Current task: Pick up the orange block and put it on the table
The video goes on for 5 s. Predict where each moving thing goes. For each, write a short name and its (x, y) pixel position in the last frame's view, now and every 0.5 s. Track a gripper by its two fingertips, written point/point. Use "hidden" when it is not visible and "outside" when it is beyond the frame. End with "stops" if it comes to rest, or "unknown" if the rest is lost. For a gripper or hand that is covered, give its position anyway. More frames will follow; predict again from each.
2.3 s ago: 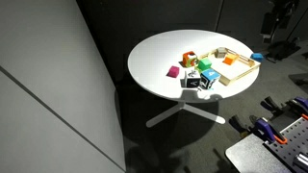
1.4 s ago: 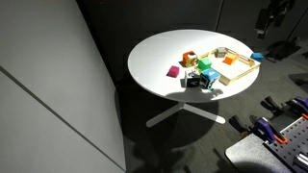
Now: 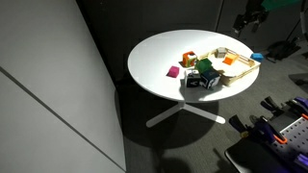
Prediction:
orange block: (230, 59) (230, 59) (230, 59) (230, 59) (230, 59) (230, 59) (230, 59) (230, 59) (230, 59) (230, 58) (233, 53)
gripper: (253, 32)/(237, 37) (253, 32)/(237, 37) (253, 35)/(237, 40) (250, 39)/(235, 43) (245, 46)/(231, 49) (242, 51)/(229, 54) (242, 53)/(229, 57) (240, 53)/(228, 58) (238, 55)/(227, 60) (236, 56)/(229, 59) (239, 50)/(232, 53)

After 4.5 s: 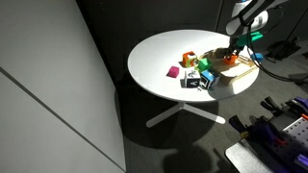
orange block: (230, 59) (233, 53) (239, 48) (247, 46) (252, 46) (248, 51) (244, 56) stops
gripper: (236, 57)/(229, 59) (239, 51)/(231, 53) (245, 45)/(237, 48) (254, 45)/(245, 47) (259, 44)/(249, 46) (255, 46)/(246, 48) (255, 46)/(242, 49) (251, 46)/(237, 48) (243, 45)/(230, 48) (238, 48)/(226, 52) (242, 50)/(229, 54)

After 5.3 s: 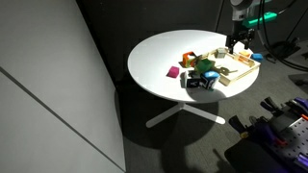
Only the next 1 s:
gripper: (246, 49)/(232, 53) (249, 45)/(235, 49) (251, 40)/(237, 44)

